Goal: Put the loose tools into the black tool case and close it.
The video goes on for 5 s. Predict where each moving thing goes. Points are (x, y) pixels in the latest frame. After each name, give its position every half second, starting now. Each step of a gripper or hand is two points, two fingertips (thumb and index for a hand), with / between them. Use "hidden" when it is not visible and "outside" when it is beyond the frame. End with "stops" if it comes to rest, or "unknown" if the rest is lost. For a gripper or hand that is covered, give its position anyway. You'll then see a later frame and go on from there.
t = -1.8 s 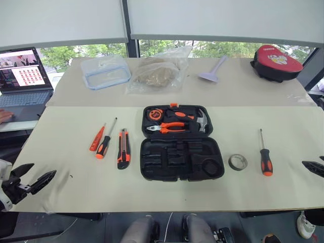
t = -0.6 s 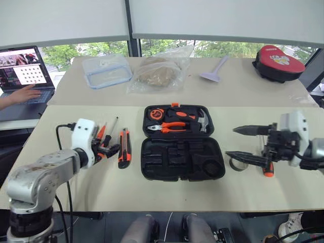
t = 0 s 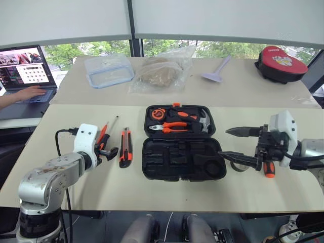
black tool case: (181, 144) (181, 144) (181, 144) (181, 144) (181, 141) (180, 139) (179, 138) (179, 138) (179, 138) (177, 138) (174, 138)
black and orange screwdriver: (105, 141) (110, 139) (143, 141) (175, 143) (173, 139) (171, 138) (171, 138) (171, 138) (171, 138) (169, 138) (166, 138)
black and orange screwdriver: (266, 156) (266, 156) (266, 156) (266, 156) (266, 156) (266, 156) (266, 156) (266, 156) (266, 156) (264, 154) (264, 143)
left gripper: (118, 148)/(97, 144) (111, 151)/(102, 149) (133, 149)/(130, 145) (156, 146)/(158, 142) (154, 143)/(156, 138) (160, 139)/(161, 134) (165, 136)/(166, 133) (168, 135)/(168, 131) (166, 143)/(166, 125) (171, 155)/(171, 129) (168, 153)/(168, 128)
right gripper: (218, 153)/(225, 131) (217, 151)/(225, 130) (221, 155)/(231, 135) (226, 158)/(237, 139) (225, 157)/(237, 139) (224, 157)/(236, 139) (223, 157)/(236, 139) (228, 156)/(242, 139) (265, 159)/(287, 153) (261, 162)/(283, 161) (261, 153)/(274, 151)
human hand: (44, 94)/(40, 87) (8, 104)/(11, 100) outside outside outside outside outside outside outside outside outside

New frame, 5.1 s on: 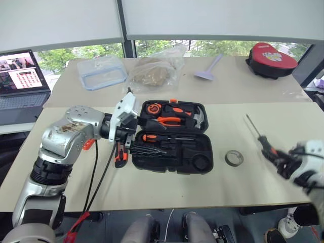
black and orange screwdriver: (264, 140) (201, 142) (187, 144) (185, 145) (184, 145) (183, 145) (183, 146) (185, 146) (187, 146) stops
orange voltage tester pen: (93, 138) (93, 138) (93, 138) (93, 138) (93, 138) (93, 138) (93, 138) (94, 136) (100, 128) (106, 117) (150, 136)
left gripper: (167, 152)/(167, 128) (149, 159)/(151, 135) (149, 159)/(150, 135) (149, 157)/(150, 134) (149, 154)/(149, 132) (146, 152)/(142, 130) (95, 165)/(81, 152) (88, 148)/(74, 137) (99, 132)/(90, 125) (109, 120)/(107, 116) (148, 138)/(149, 133)
right gripper: (262, 151)/(273, 148) (209, 149)/(210, 140) (197, 150)/(197, 139) (188, 143)/(190, 132) (182, 144)/(183, 140) (180, 138)/(181, 135) (195, 147)/(197, 127) (194, 148)/(198, 126) (201, 152)/(208, 130) (212, 158)/(221, 135) (215, 164)/(224, 142)

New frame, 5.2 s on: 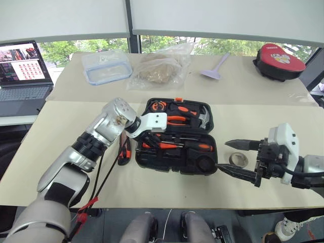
left gripper: (158, 148)/(160, 143) (160, 146)/(162, 141) (162, 142)/(163, 138) (162, 146)/(164, 144) (160, 151)/(162, 149) (165, 144)/(166, 142) (164, 145)/(165, 143) (159, 145)/(158, 142) (142, 145)/(133, 138) (126, 144)/(109, 134) (131, 144)/(116, 137)
right gripper: (215, 165)/(224, 143) (215, 163)/(224, 142) (214, 161)/(225, 140) (212, 160)/(223, 140) (211, 159)/(222, 140) (210, 160)/(220, 141) (209, 159)/(219, 140) (208, 158)/(218, 138) (203, 155)/(210, 135) (197, 153)/(203, 131) (197, 154)/(205, 133)

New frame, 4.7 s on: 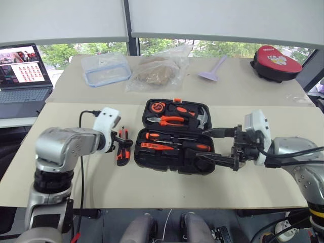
orange and black utility knife: (123, 147) (121, 147) (108, 130) (142, 146) (163, 157) stops
left gripper: (133, 143)/(116, 134) (130, 145)/(115, 139) (111, 134)/(104, 127) (140, 151)/(139, 144) (157, 163)/(160, 156) (156, 160)/(160, 150) (150, 151)/(153, 142) (144, 155)/(145, 153) stops
right gripper: (195, 154)/(202, 133) (198, 154)/(207, 133) (211, 157)/(218, 136) (214, 160)/(223, 140) stops

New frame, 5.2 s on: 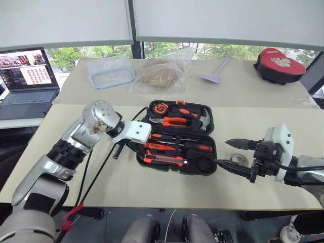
roll of black tape: (239, 160) (239, 160) (239, 160) (239, 160) (239, 160) (239, 160) (239, 160) (239, 160) (239, 160) (239, 160) (219, 153)
left gripper: (145, 155)/(147, 153) (150, 155)/(152, 152) (143, 156)/(144, 154) (137, 155)/(139, 152) (139, 154)/(141, 151) (145, 151)/(147, 149) (149, 156)/(150, 153) (153, 158)/(156, 149) (160, 159)/(165, 140) (164, 159)/(170, 135) (165, 164)/(170, 138)
right gripper: (214, 161)/(225, 142) (213, 159)/(224, 140) (214, 159)/(224, 140) (214, 161)/(225, 142) (214, 161)/(225, 142) (213, 161)/(224, 143) (214, 163)/(225, 144) (222, 164)/(231, 149) (225, 164)/(233, 155) (231, 163)/(234, 160) (211, 158)/(215, 154)

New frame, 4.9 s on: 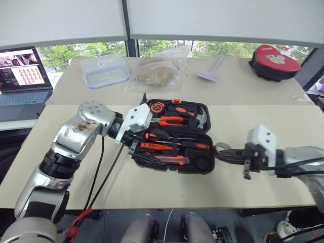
black tool case: (176, 137) (176, 137) (176, 137) (176, 141) (176, 146) (176, 151) (176, 151) (176, 151) (175, 151) (176, 137) (178, 123)
black and orange screwdriver: (168, 137) (168, 137) (168, 137) (167, 142) (166, 147) (165, 152) (165, 152) (165, 152) (165, 152) (166, 143) (167, 133)
black and orange screwdriver: (187, 145) (187, 145) (187, 145) (188, 149) (188, 154) (188, 158) (188, 159) (188, 159) (188, 159) (188, 150) (188, 139)
orange voltage tester pen: (158, 146) (158, 146) (158, 146) (158, 151) (157, 157) (157, 163) (157, 165) (157, 165) (157, 165) (158, 154) (159, 144)
orange and black utility knife: (165, 160) (165, 160) (165, 160) (166, 164) (166, 170) (166, 177) (165, 179) (165, 179) (165, 179) (166, 168) (167, 156)
roll of black tape: (222, 151) (204, 162) (203, 163) (205, 166) (208, 170) (209, 176) (207, 178) (207, 178) (207, 178) (206, 167) (206, 156)
left gripper: (165, 164)/(170, 138) (165, 164)/(170, 138) (151, 147)/(148, 128) (144, 151)/(141, 138) (139, 160)/(137, 152) (129, 167)/(129, 163) (144, 137)/(134, 132) (150, 128)/(140, 125) (147, 126)/(141, 124) (144, 113)/(142, 113) (145, 100)/(142, 102)
right gripper: (214, 155)/(219, 152) (197, 168)/(198, 160) (220, 149)/(229, 137) (223, 152)/(230, 142) (221, 160)/(225, 154) (221, 166)/(222, 163) (212, 136)/(220, 129) (203, 128)/(214, 123) (204, 125)/(209, 122) (207, 113)/(210, 113) (211, 100)/(213, 103)

